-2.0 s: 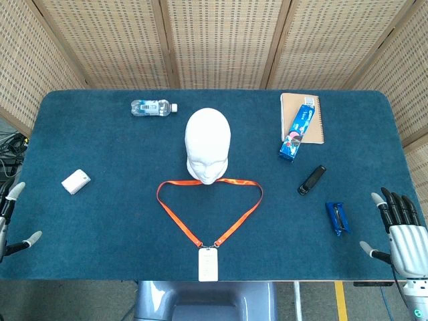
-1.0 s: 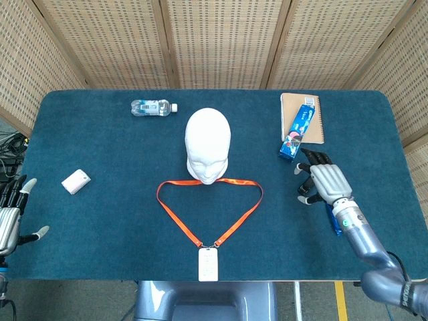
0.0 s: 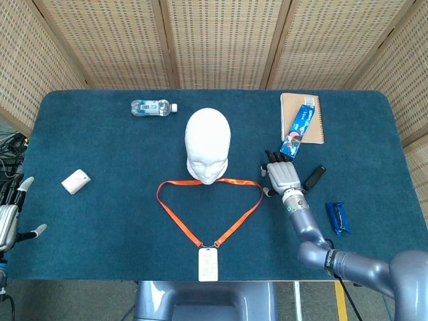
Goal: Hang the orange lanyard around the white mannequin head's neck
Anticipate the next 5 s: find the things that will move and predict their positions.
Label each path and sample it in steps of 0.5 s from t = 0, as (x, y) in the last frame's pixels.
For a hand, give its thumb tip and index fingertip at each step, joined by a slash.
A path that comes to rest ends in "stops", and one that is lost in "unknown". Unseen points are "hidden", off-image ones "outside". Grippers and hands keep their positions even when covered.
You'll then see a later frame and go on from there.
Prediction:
left robot hand: (45, 225)/(33, 178) (45, 225)/(31, 177) (45, 225)/(31, 177) (44, 224)/(30, 177) (44, 224)/(30, 177) (45, 225)/(32, 177) (72, 213)/(66, 169) (120, 192)/(122, 165) (157, 185)/(161, 172) (168, 186)/(171, 178) (168, 187)/(171, 180)
right robot hand: (264, 189)/(263, 175) (263, 191)/(262, 179) (260, 188)/(260, 181) (255, 186)/(255, 179) (255, 185)/(256, 179) (254, 186)/(255, 181) (254, 188)/(255, 184) stops

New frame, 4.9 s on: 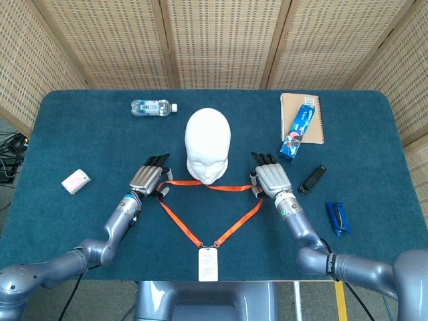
orange lanyard with white badge: (209, 227) (209, 228) (207, 231) (206, 202) (212, 172) (217, 157) (221, 162) (222, 170) stops
left robot hand: (169, 188)/(171, 180) (167, 185)/(169, 181) (158, 187)/(160, 185) (150, 162)/(154, 161) (157, 138)/(160, 136) (166, 125)/(169, 124) (168, 118)/(163, 94) (157, 120)/(144, 72) (125, 143)/(114, 89) (77, 189)/(69, 136) (58, 208)/(46, 157)
right robot hand: (253, 187)/(255, 185) (254, 188)/(255, 186) (251, 191)/(251, 188) (252, 167)/(253, 164) (256, 139)/(257, 136) (262, 115)/(263, 112) (263, 110)/(273, 81) (272, 121)/(286, 70) (289, 141)/(297, 94) (284, 175)/(276, 145) (252, 203)/(238, 180)

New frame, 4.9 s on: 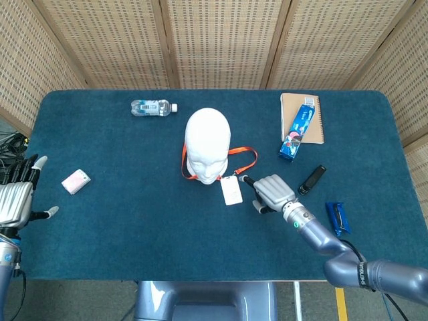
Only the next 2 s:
orange lanyard with white badge: (222, 172) (222, 172) (222, 173) (221, 190) (221, 199)
right robot hand: (254, 202)/(241, 178) (241, 209)/(229, 190) (245, 212)/(234, 195) (247, 236)/(234, 221) (247, 248)/(232, 234)

